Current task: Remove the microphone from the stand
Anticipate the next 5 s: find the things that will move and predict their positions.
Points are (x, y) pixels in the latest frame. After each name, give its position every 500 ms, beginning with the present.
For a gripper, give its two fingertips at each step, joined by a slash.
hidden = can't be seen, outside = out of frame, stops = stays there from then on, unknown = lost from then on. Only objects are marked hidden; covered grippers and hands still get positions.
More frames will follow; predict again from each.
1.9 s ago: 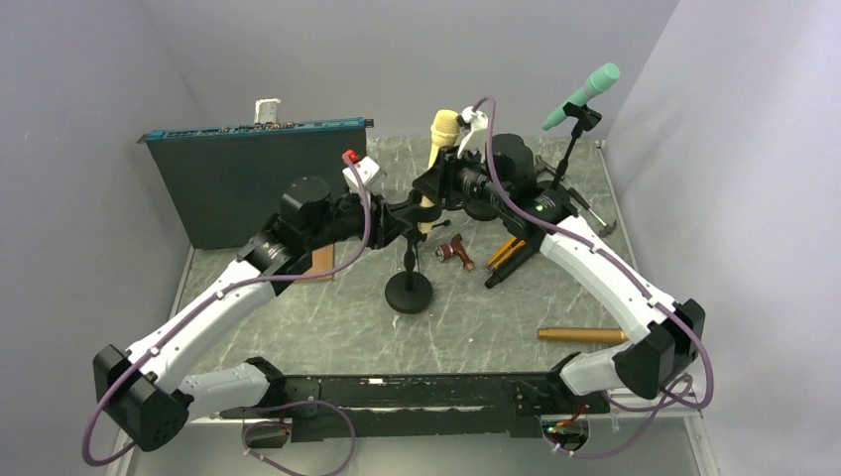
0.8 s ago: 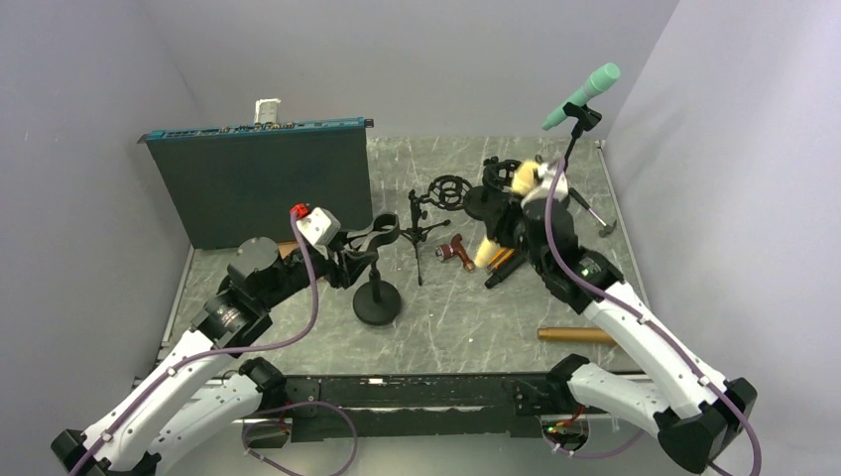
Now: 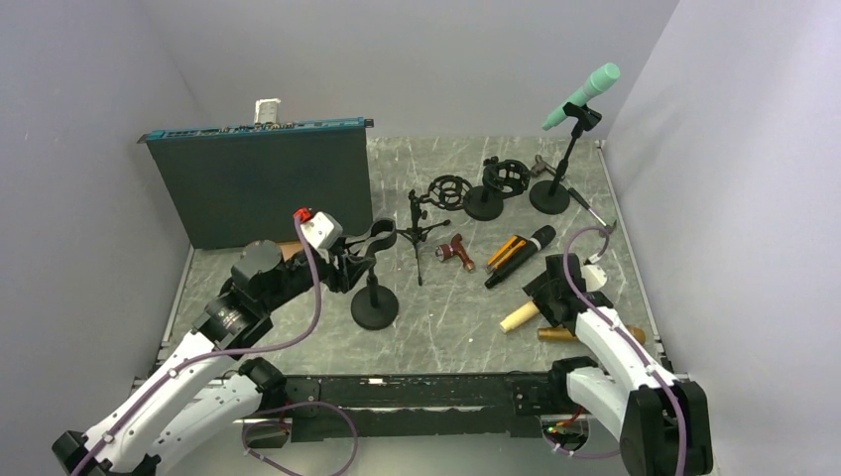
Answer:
cream microphone: (541, 301) (524, 285) stops
black round-base stand with ring clip: (376, 279) (372, 292) (372, 294) (372, 295) (376, 287) (378, 285) (382, 286) (385, 286) (378, 282) (355, 271) (356, 269)
robot's left gripper: (358, 242)/(373, 257) (354, 252)/(369, 269) (351, 258)/(366, 275) (352, 258)/(366, 275) (351, 258)/(366, 275) (348, 260)/(363, 277) (311, 244)/(331, 261) (308, 217)/(330, 232) (318, 208)/(339, 221) (288, 214)/(307, 220) (290, 214)/(305, 219)
robot's right gripper: (531, 290)/(546, 309) (525, 274)/(552, 301) (423, 268)/(449, 273) (364, 243)/(381, 248) (361, 243)/(369, 247) (364, 240)/(372, 244) (381, 228)/(388, 233) (382, 233)/(390, 238) (380, 243)/(387, 246) (351, 227)/(358, 230) (356, 225)/(381, 230)

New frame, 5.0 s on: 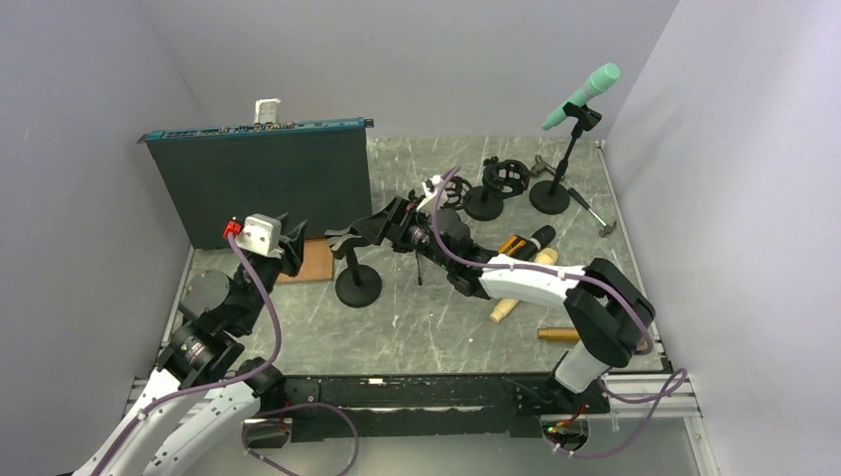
mint green microphone: (582, 96) (582, 96) (582, 96) (582, 96) (582, 96) (582, 96) (586, 95) (606, 96) (589, 136) (466, 211) (385, 249)
black round-base stand with ring clip: (355, 270) (367, 267) (360, 258) stops
black round-base stand with narrow clip: (562, 167) (562, 167) (562, 167) (562, 167) (562, 167) (562, 167) (564, 166) (571, 167) (537, 207) (458, 287) (415, 293)
robot's left gripper: (290, 214)/(305, 219) (286, 216)/(300, 221) (284, 218)/(298, 223) (284, 218)/(299, 223) (287, 218)/(301, 223) (287, 218)/(302, 224) (294, 217)/(309, 223) (296, 217)/(310, 223) (300, 217)/(313, 222) (309, 219)/(320, 223) (313, 219)/(321, 223)
robot's right gripper: (355, 224)/(378, 229) (381, 234)/(413, 237) (445, 229)/(486, 231) (466, 206)/(506, 211) (547, 155)/(586, 172) (560, 147)/(594, 164) (570, 148)/(575, 149) (586, 142)/(590, 143) (543, 185)/(546, 186) (452, 266)/(455, 264) (397, 281)/(400, 279)

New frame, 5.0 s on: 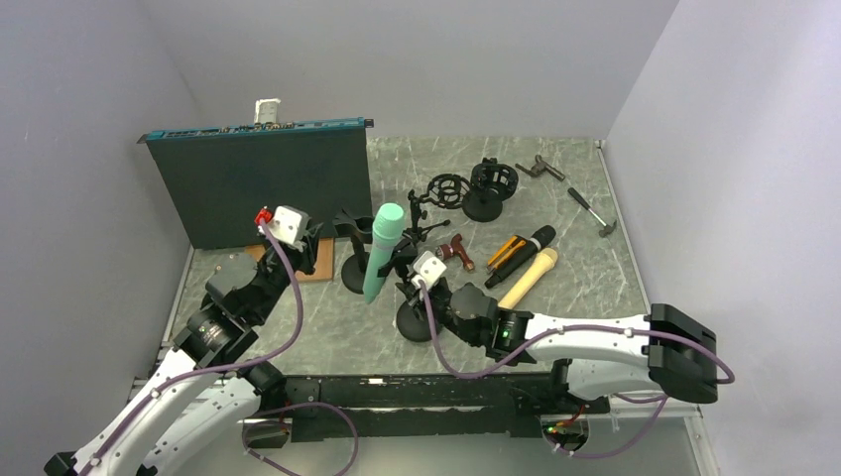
mint green microphone: (382, 250) (400, 245) (405, 244) (406, 236) (400, 246) (394, 249) (392, 246) (391, 241) (331, 221) (288, 211) (298, 220)
robot's left gripper: (313, 219)/(321, 223) (334, 226)/(348, 237) (373, 203)/(388, 224) (412, 214)/(426, 232) (419, 236)/(425, 255) (410, 239)/(414, 258) (407, 237)/(411, 255) (409, 236)/(412, 254) (366, 200)/(376, 218) (287, 186)/(306, 197) (293, 198)/(312, 207)
robot's right gripper: (397, 281)/(400, 278) (390, 283)/(407, 269) (402, 286)/(435, 260) (436, 278)/(466, 255) (422, 288)/(436, 251) (410, 277)/(416, 238) (406, 268)/(409, 247) (407, 260)/(408, 250) (403, 255)/(406, 242) (410, 261)/(425, 230) (412, 264)/(430, 240)

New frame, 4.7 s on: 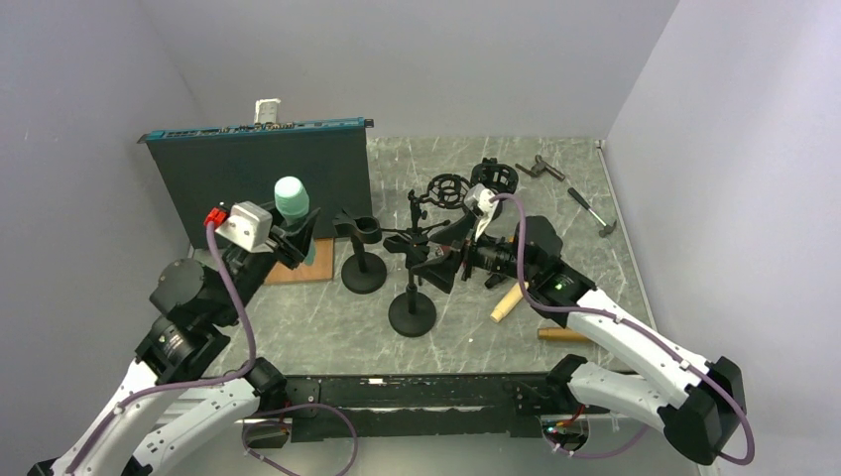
mint green microphone: (298, 218) (298, 221) (297, 223) (297, 225) (303, 226) (316, 228) (337, 235) (366, 251) (391, 256) (466, 246) (557, 262)
robot's left gripper: (300, 196)/(318, 206) (294, 200)/(312, 210) (298, 202)/(316, 212) (299, 203)/(317, 213) (303, 203)/(321, 213) (323, 204)/(339, 214) (332, 213)/(347, 220) (376, 220)/(382, 227) (401, 232)/(403, 243) (306, 207)/(319, 214) (287, 206)/(309, 214)
robot's right gripper: (413, 267)/(429, 237) (407, 253)/(426, 235) (398, 248)/(415, 236) (401, 250)/(411, 242) (405, 271)/(414, 263) (402, 274)/(411, 266) (400, 246)/(423, 229) (376, 285)/(380, 258) (374, 277)/(377, 269) (462, 233)/(475, 230) (551, 267)/(563, 274)

